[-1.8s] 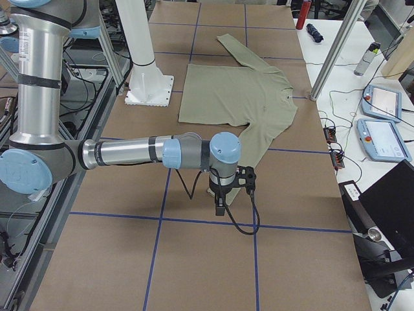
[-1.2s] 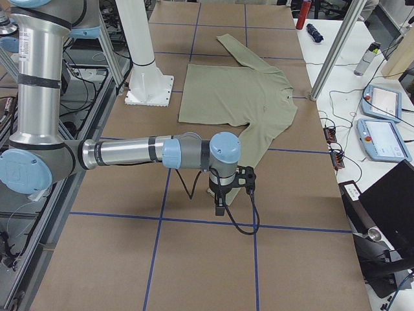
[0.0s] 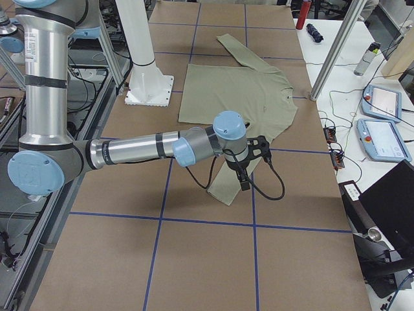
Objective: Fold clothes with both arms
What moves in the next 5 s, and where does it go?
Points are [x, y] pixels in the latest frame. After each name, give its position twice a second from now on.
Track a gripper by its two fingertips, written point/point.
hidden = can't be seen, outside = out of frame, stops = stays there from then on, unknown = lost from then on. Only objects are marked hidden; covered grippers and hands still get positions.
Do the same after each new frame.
robot's right gripper: [240, 166]/[245, 187] [238, 174]/[240, 192] [235, 185]/[236, 201] [232, 190]/[232, 207] [230, 190]/[230, 206] [229, 191]/[230, 205] [230, 192]/[230, 204] [231, 195]/[231, 198] [234, 181]/[234, 182] [242, 141]/[242, 142] [253, 96]/[253, 97]

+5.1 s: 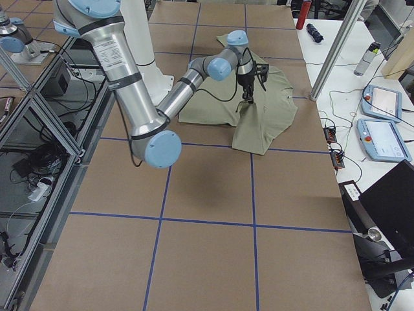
robot's left gripper: outside outside outside outside outside outside outside outside/[234, 5] [234, 14]/[227, 20] [225, 27]/[218, 33] [223, 33]/[215, 38]
robot's right gripper: [256, 87]/[255, 88] [266, 56]/[266, 56] [255, 54]/[255, 54] [253, 55]/[253, 55] [260, 55]/[259, 56] [265, 46]/[261, 55] [272, 51]/[268, 60] [280, 78]/[282, 90] [277, 120]/[283, 137] [258, 143]/[263, 162] [254, 146]/[258, 165]

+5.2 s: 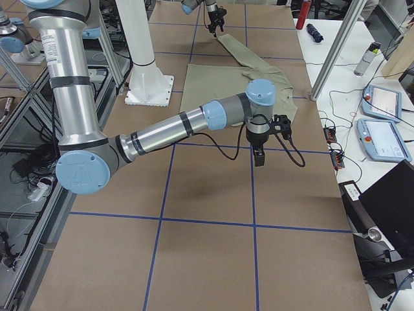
robot's left gripper: [222, 34]/[215, 39] [221, 36]/[215, 40] [220, 38]/[216, 41] [221, 38]/[221, 38] [235, 34]/[235, 34] [254, 43]/[254, 43] [263, 65]/[263, 65] [251, 89]/[251, 89] [237, 99]/[237, 99] [236, 99]/[234, 100] [240, 87]/[234, 91]
robot's right gripper: [254, 146]/[258, 165] [254, 146]/[257, 166] [253, 147]/[257, 166] [252, 149]/[255, 168] [246, 156]/[250, 176] [246, 157]/[250, 176] [247, 156]/[250, 176] [247, 157]/[250, 176] [247, 157]/[250, 177] [247, 157]/[251, 176] [252, 148]/[257, 167]

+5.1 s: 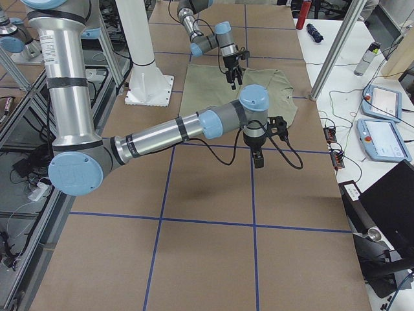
robot's left gripper: [241, 82]/[235, 87] [242, 50]/[236, 56] [243, 34]/[236, 41] [241, 26]/[234, 31] stops
robot's right gripper: [253, 145]/[258, 164] [255, 115]/[259, 130] [245, 95]/[247, 106] [249, 89]/[249, 96] [249, 95]/[249, 100] [245, 99]/[246, 103] [243, 102]/[244, 105] [243, 104]/[243, 104] [247, 106]/[247, 106] [249, 116]/[249, 116] [250, 118]/[250, 118]

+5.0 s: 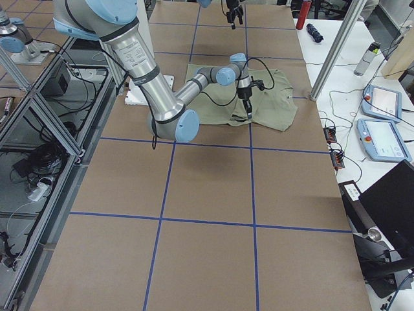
robot's left gripper: [241, 26]/[234, 31] [241, 26]/[234, 31] [237, 28]/[233, 31] [223, 38]/[221, 39] [204, 53]/[205, 55] [194, 61]/[196, 64] [192, 64]/[194, 66] [192, 65]/[194, 67] [191, 65]/[193, 67] stops
robot's right gripper: [250, 118]/[250, 118] [251, 111]/[252, 116] [235, 96]/[234, 109] [211, 92]/[206, 107] [201, 95]/[194, 109] stops

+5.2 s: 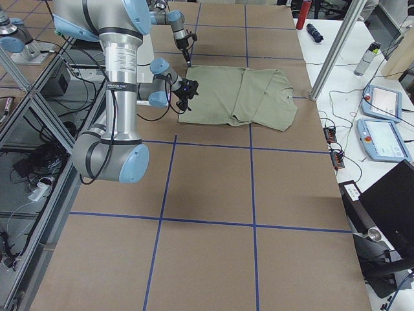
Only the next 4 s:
olive green long-sleeved shirt: [235, 97] [235, 96] [235, 96] [235, 96] [235, 96] [235, 96] [235, 96] [235, 95] [227, 89]
robot's left gripper: [190, 68]/[190, 68] [190, 66]/[190, 66] [190, 62]/[190, 62] [190, 62]/[190, 62] [190, 62]/[190, 62] [190, 62]/[190, 62] [190, 62]/[190, 62] [189, 60]/[189, 60] [181, 40]/[181, 40]
robot's right gripper: [197, 96]/[191, 110] [192, 99]/[185, 112] [186, 108]/[179, 118] [184, 115]/[177, 124] [184, 115]/[178, 123] [183, 117]/[179, 122] [182, 119]/[182, 120] [184, 116]/[184, 116] [173, 91]/[172, 91]

